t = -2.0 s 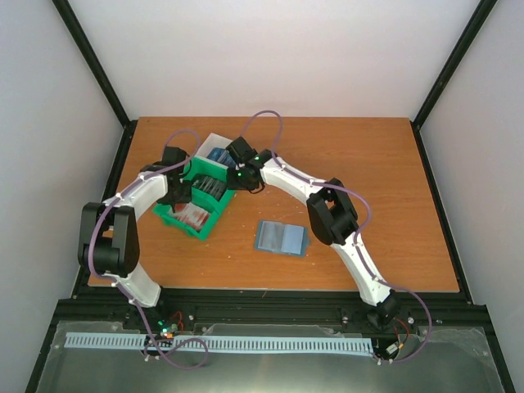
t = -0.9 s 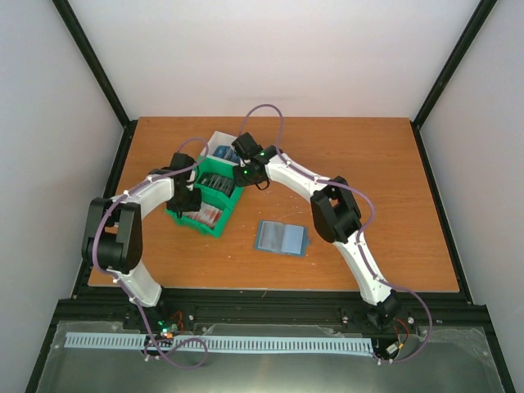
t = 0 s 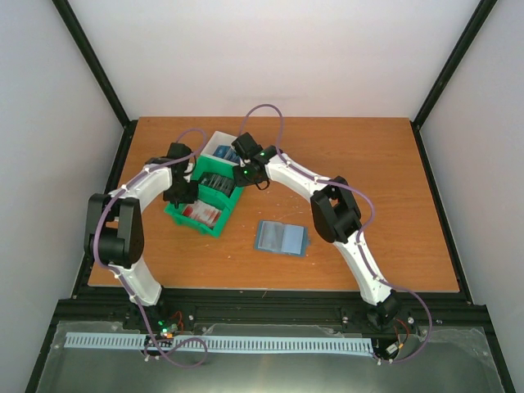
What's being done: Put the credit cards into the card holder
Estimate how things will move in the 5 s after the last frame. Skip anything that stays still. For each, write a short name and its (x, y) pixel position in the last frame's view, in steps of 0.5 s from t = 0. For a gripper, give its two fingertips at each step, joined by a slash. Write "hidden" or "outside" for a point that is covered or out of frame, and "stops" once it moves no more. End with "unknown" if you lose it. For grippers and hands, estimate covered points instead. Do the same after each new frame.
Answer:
green and white card bin: (210, 184) (209, 183) (207, 182) (206, 181) (202, 182) (201, 181) stops
red credit card with black stripe: (191, 210) (188, 209) (186, 207) (184, 207) (182, 208) (180, 207) (174, 204) (192, 174) (233, 171) (256, 182) (262, 194)
robot's left gripper: (182, 200)/(190, 200) (178, 199)/(182, 199) (175, 196)/(178, 196) (166, 195)/(169, 195) (160, 199)/(165, 199) (165, 201)/(165, 201) (162, 194)/(162, 194) (186, 165)/(186, 165) (238, 170)/(238, 170) (256, 183)/(256, 183) (256, 189)/(256, 189)
robot's right gripper: (239, 182)/(248, 180) (239, 182)/(247, 180) (237, 182)/(246, 180) (244, 188)/(253, 187) (247, 191)/(256, 189) (246, 191)/(255, 190) (244, 180)/(255, 179) (252, 180)/(270, 181) (280, 188)/(297, 190) (283, 198)/(295, 200) (273, 196)/(279, 198)

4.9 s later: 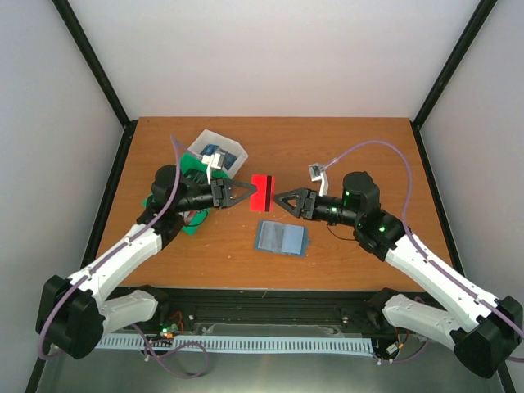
red credit card with black stripe: (262, 193) (263, 197) (273, 212) (286, 231) (287, 237) (283, 236) (278, 235) (276, 235) (277, 236) (272, 235) (267, 233)
robot's left gripper: (256, 189)/(256, 189) (257, 192)/(257, 192) (246, 207)/(254, 203) (246, 227)/(256, 223) (252, 228)/(260, 226) (251, 234)/(257, 232) (253, 237)/(258, 236) stops
robot's right gripper: (274, 198)/(282, 200) (266, 197)/(268, 198) (284, 219)/(285, 219) (296, 241)/(297, 241) (288, 236)/(288, 236) (284, 235)/(284, 235) (279, 236)/(280, 236) (275, 235)/(276, 236) (276, 228)/(287, 234) (278, 234)/(287, 238) (267, 232)/(275, 236)

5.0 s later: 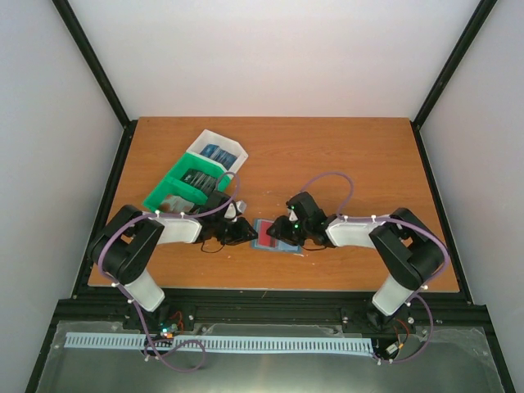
green and white card bin: (197, 181) (197, 181) (197, 181) (197, 181) (196, 185) (196, 205) stops
robot's left gripper: (254, 238)/(258, 236) (243, 233)/(253, 231) (229, 181)/(249, 183) (206, 175)/(219, 175) (199, 186)/(210, 187) (203, 214)/(213, 213) (203, 200)/(214, 199) (195, 197)/(204, 198) (192, 197)/(197, 198) stops
robot's right gripper: (267, 232)/(275, 236) (272, 225)/(283, 228) (277, 212)/(290, 214) (270, 212)/(283, 212) (260, 200)/(273, 199) (251, 201)/(264, 203) (244, 198)/(257, 201) (245, 186)/(256, 189) (245, 184)/(257, 187) (239, 189)/(253, 193) (236, 194)/(249, 199)

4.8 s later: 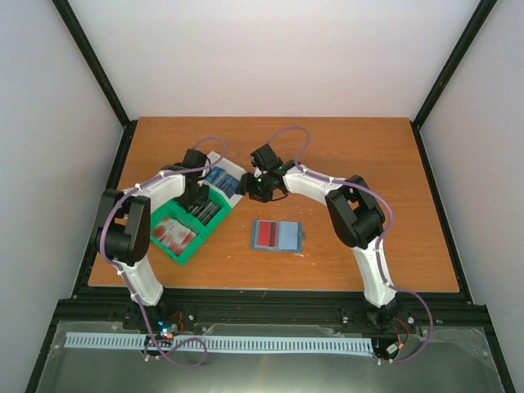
robot's right gripper: (236, 193)/(249, 198) (235, 192)/(248, 196) (234, 192)/(247, 196) (233, 191)/(246, 195) (234, 191)/(246, 195) (234, 189)/(245, 192) (235, 186)/(246, 189) (237, 180)/(247, 181) stops

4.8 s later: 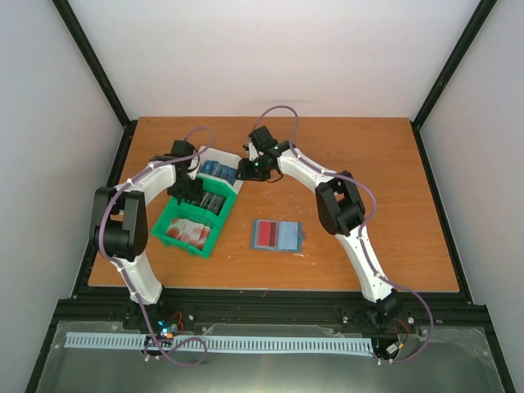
robot's left gripper: (188, 195)/(193, 196) (184, 197)/(190, 196) (183, 194)/(193, 194) (185, 193)/(198, 195) (188, 193)/(196, 195) (183, 188)/(190, 188) (182, 191)/(192, 191) (182, 190)/(196, 192) stops

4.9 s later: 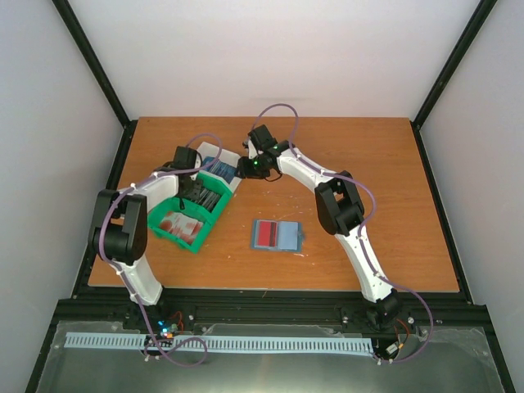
green and white card bin: (198, 197) (198, 197) (198, 197) (198, 197) (198, 197) (197, 197) (192, 194) (192, 194) (194, 195) (205, 203) (220, 213)
robot's left gripper: (180, 187)/(194, 191) (181, 186)/(193, 189) (184, 175)/(198, 179) (187, 186)/(200, 191) (186, 188)/(195, 191) (188, 188)/(193, 189) (177, 185)/(181, 186) (180, 185)/(190, 187) (202, 196)/(211, 198) (219, 212)/(228, 213) (230, 207)/(243, 210)
robot's right gripper: (237, 177)/(247, 177) (237, 176)/(247, 177) (237, 176)/(247, 177) (237, 176)/(247, 176) (237, 176)/(247, 176) (237, 176)/(247, 176) (244, 180)/(255, 180) (243, 180)/(255, 180) (246, 186)/(259, 186) (249, 190)/(263, 191) (256, 197)/(268, 200)

